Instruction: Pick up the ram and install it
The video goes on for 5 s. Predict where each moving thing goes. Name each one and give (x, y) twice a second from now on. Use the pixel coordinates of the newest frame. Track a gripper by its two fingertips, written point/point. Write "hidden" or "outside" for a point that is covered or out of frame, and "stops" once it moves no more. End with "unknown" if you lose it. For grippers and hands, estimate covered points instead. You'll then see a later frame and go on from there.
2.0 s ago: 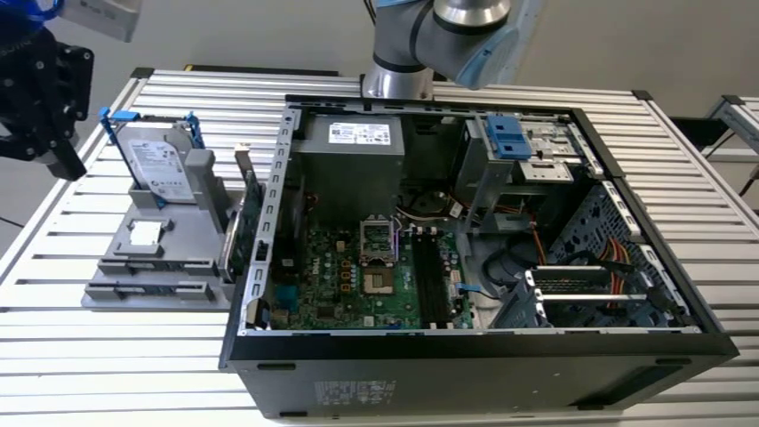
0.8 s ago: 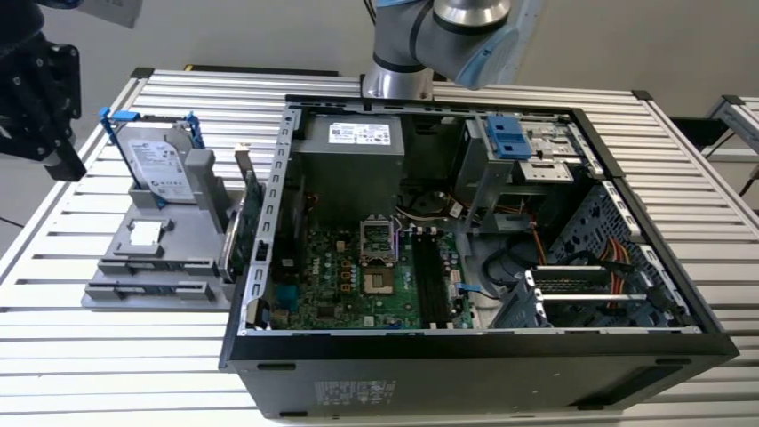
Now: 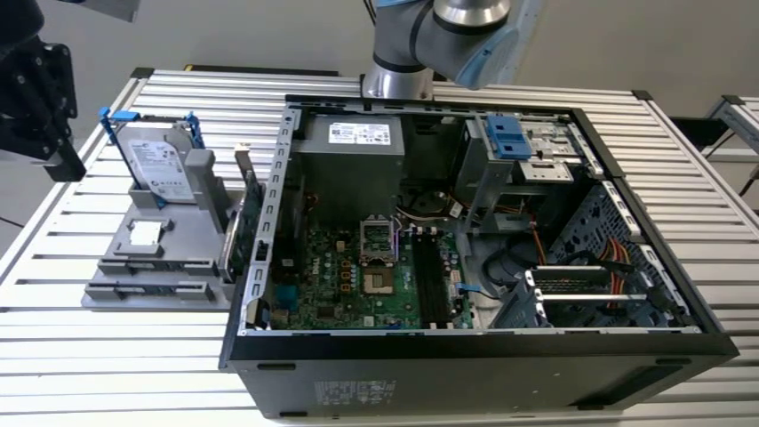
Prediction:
gripper: (71, 175)/(71, 175) (71, 175)/(71, 175) (71, 175)/(71, 175) (77, 143)/(52, 195) (78, 133)/(47, 200) (77, 133)/(48, 201) (78, 133)/(48, 201) (81, 135)/(47, 203) (84, 138)/(48, 205) (86, 140)/(50, 207) (89, 143)/(52, 210)

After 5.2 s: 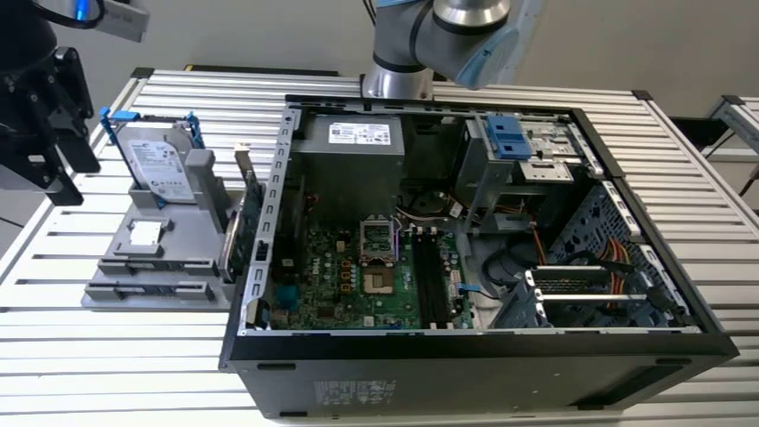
gripper: (90, 144)/(53, 211) (91, 146)/(54, 213) (92, 146)/(54, 213) (92, 147)/(55, 214) (93, 148)/(56, 215) (94, 150)/(58, 218) (96, 152)/(59, 220) (97, 154)/(61, 221) stops

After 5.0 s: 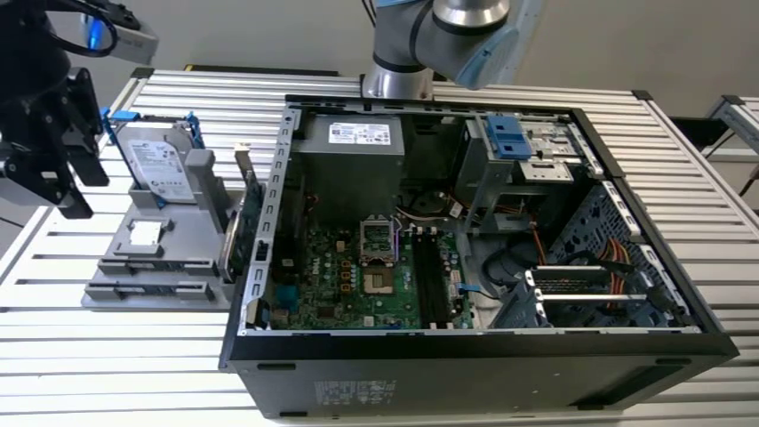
gripper: (99, 158)/(64, 225) (100, 160)/(65, 227) (101, 162)/(66, 229) (102, 164)/(67, 230) (103, 165)/(68, 231) (103, 167)/(69, 233) (104, 168)/(70, 234) (105, 170)/(71, 235) (107, 172)/(72, 237) stops

